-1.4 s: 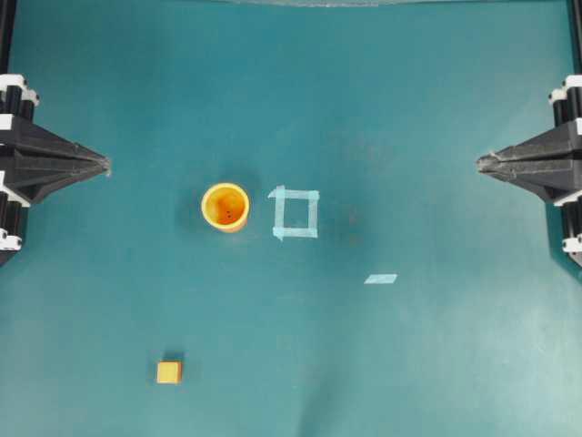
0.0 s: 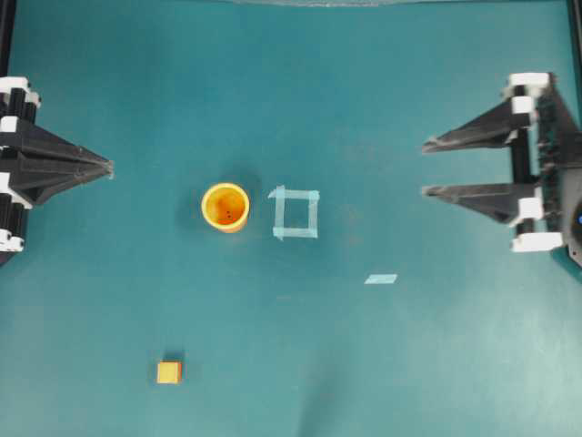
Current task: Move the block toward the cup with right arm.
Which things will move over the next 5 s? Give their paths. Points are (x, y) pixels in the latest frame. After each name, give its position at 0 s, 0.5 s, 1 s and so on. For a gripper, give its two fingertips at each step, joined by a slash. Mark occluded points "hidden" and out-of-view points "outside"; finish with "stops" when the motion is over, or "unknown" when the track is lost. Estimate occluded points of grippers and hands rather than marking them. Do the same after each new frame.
robot's right gripper: (428, 210)/(423, 137) (324, 221)/(320, 153) (242, 277)/(228, 214) (217, 331)/(196, 271) (195, 360)/(177, 301) (179, 385)/(169, 325) (173, 396)/(166, 339) (163, 406)/(157, 351) (165, 401)/(160, 347) (166, 396)/(160, 342) (169, 392)/(164, 345)

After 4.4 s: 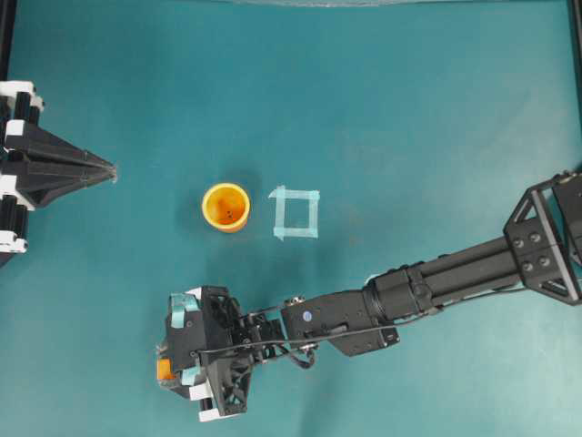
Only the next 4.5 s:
orange block: (168, 369) (168, 367) (167, 366) (157, 361) (163, 319) (182, 258) (196, 217) (205, 201) (213, 185) (218, 176)
robot's right gripper: (165, 396)/(160, 342) (169, 394)/(164, 343) (174, 389)/(168, 347) (161, 388)/(153, 341) (163, 349)/(157, 300) (170, 280)/(170, 232) (204, 230)/(207, 184) (216, 200)/(221, 155) stops

